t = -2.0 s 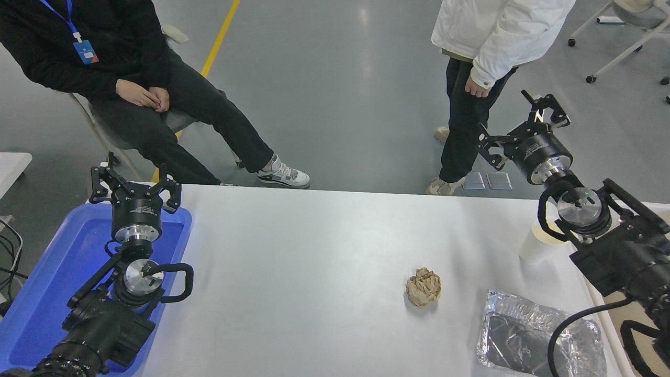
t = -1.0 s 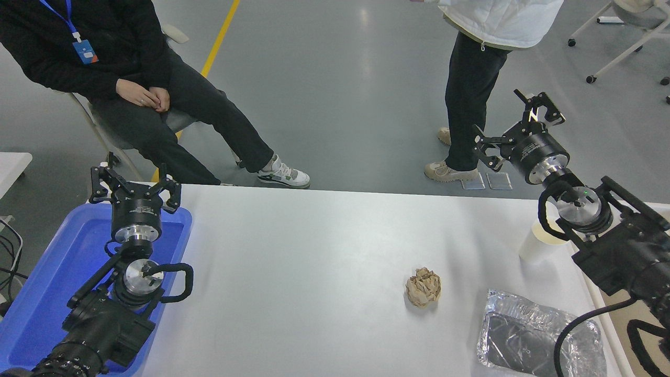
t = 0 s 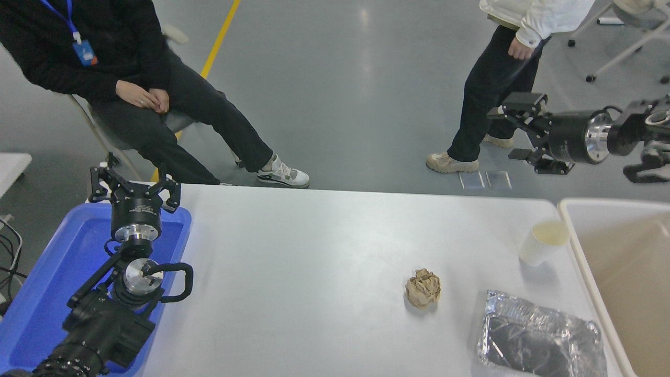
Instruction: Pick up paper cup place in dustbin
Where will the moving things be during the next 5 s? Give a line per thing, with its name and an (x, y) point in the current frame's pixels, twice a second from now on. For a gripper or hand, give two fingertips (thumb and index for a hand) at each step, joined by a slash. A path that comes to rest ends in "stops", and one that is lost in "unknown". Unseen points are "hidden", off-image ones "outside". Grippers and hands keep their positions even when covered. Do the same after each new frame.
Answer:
seated person's right hand: (154, 97)/(158, 111) (154, 97)/(158, 110) (154, 97)/(158, 110) (154, 97)/(158, 110) (154, 97)/(158, 110) (103, 29)/(103, 38) outside outside outside outside outside
walking person's hand: (510, 52)/(515, 57) (460, 52)/(467, 59) (396, 9)/(402, 17) (427, 39)/(430, 45) (360, 20)/(366, 26) outside outside outside outside outside outside
robot's right gripper: (491, 114)/(509, 152) (507, 162)/(550, 180) (529, 200)/(583, 204) (525, 205)/(581, 206) (542, 187)/(597, 182) (571, 172)/(623, 167) (568, 201)/(615, 200) (552, 216)/(596, 217) (548, 224)/(590, 225) (558, 229)/(578, 230) (567, 234)/(567, 234)

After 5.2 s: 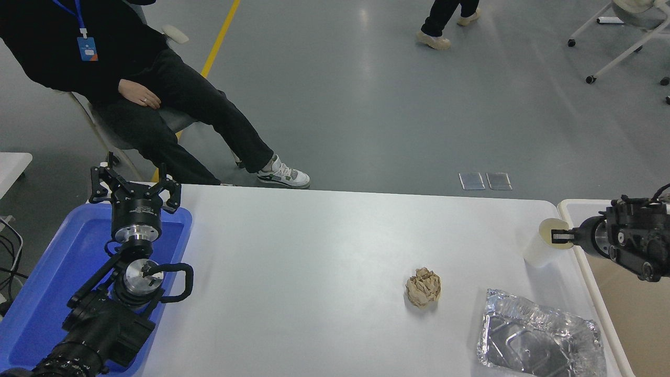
white paper cup: (546, 242) (542, 223) (566, 187) (605, 155) (650, 138) hidden hidden (657, 260) (653, 278) hidden hidden
seated person's left hand: (159, 98)/(159, 106) (153, 95)/(154, 104) (146, 91)/(148, 102) stops
robot's right gripper: (566, 234)/(566, 234) (554, 212)/(554, 212) (590, 169)/(590, 169) (636, 133)/(636, 133) outside outside outside outside outside outside outside

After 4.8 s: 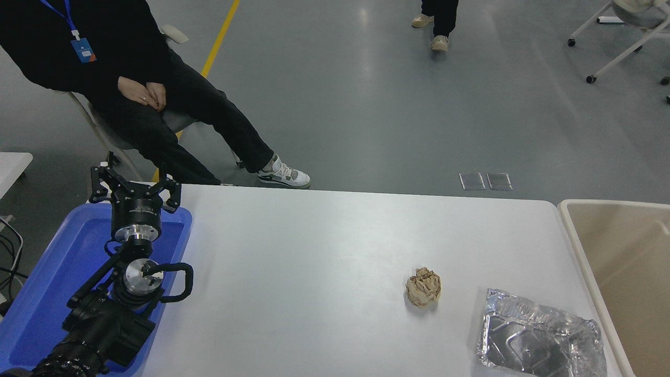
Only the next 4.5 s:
robot's right gripper: outside outside (602, 125)/(640, 152) (552, 163)/(599, 177) (543, 210)/(599, 211) (516, 225)/(577, 226) (493, 228)/(555, 233) (529, 233)/(590, 239) (567, 271)/(624, 280) (531, 244)/(585, 252)

